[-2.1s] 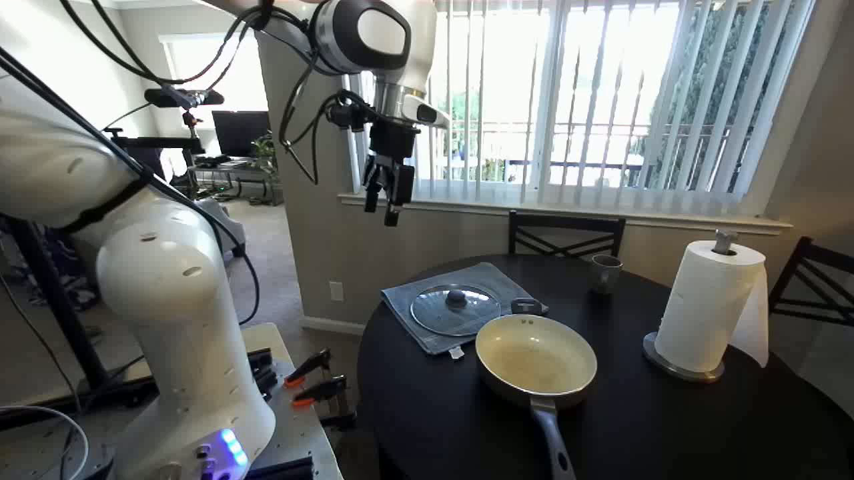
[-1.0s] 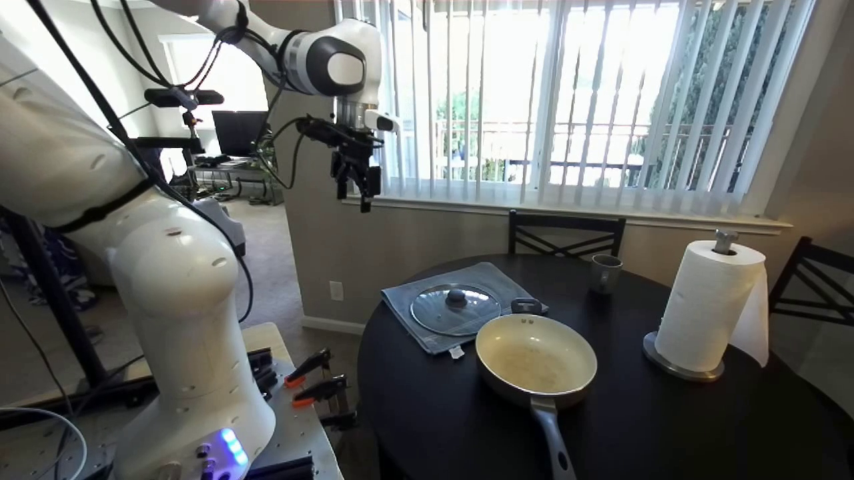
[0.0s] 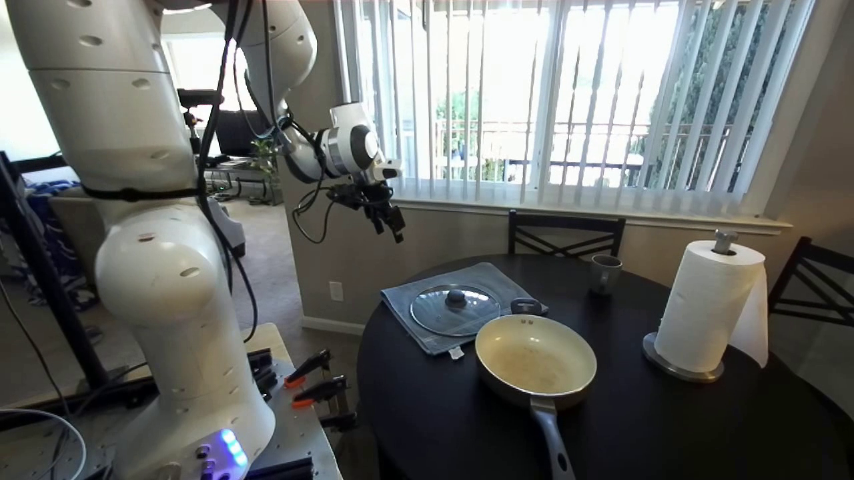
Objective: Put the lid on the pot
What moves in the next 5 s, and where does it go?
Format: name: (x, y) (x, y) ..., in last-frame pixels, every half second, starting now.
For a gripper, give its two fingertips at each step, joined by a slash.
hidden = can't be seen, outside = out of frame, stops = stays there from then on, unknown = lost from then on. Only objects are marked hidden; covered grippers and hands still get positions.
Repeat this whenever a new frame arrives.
gripper: (399, 242)/(382, 234) (396, 239)/(378, 232) (396, 239)/(378, 232) (396, 239)/(378, 232) (423, 234)/(405, 226) (460, 254)/(439, 247) (457, 277)/(436, 268) (471, 286)/(452, 274) (475, 301)/(456, 289) (463, 297)/(443, 286) (470, 306)/(451, 293)

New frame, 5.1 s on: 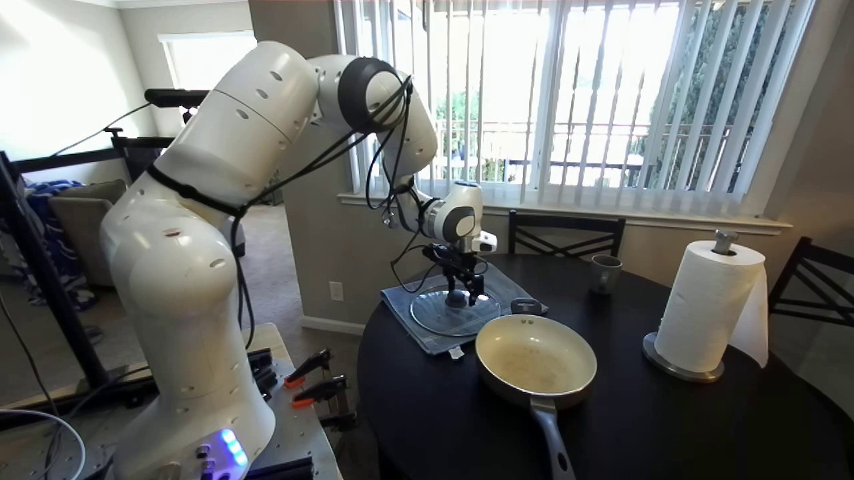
glass lid with knob: (455, 308) (455, 308) (455, 308) (455, 308) (454, 305) (441, 282) (454, 273) (477, 286) (500, 305) (520, 319) (525, 327)
gripper: (472, 305)/(453, 292) (469, 305)/(449, 293) (469, 304)/(450, 291) (463, 304)/(451, 296) (463, 302)/(451, 295) (447, 274)/(436, 269) (457, 260)/(446, 254) (484, 282)/(475, 272) (504, 302)/(496, 289) (525, 311)/(520, 297) (531, 320)/(525, 307)

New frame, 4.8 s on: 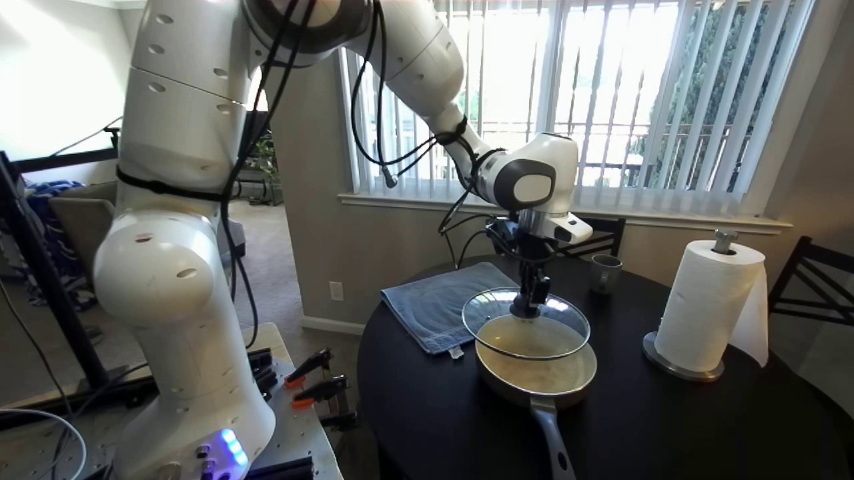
glass lid with knob: (526, 321) (525, 335) (533, 340) (534, 347) (524, 347) (514, 343) stops
cream frying pan: (536, 365) (536, 365) (537, 365) (536, 366) (524, 363) (514, 358) stops
gripper: (530, 314)/(525, 301) (528, 330)/(524, 316) (531, 332)/(531, 317) (541, 345)/(540, 328) (526, 340)/(521, 325) (519, 335)/(514, 322) (514, 336)/(511, 321) (514, 335)/(513, 320) (515, 339)/(512, 323) (516, 340)/(511, 316) (501, 325)/(495, 303)

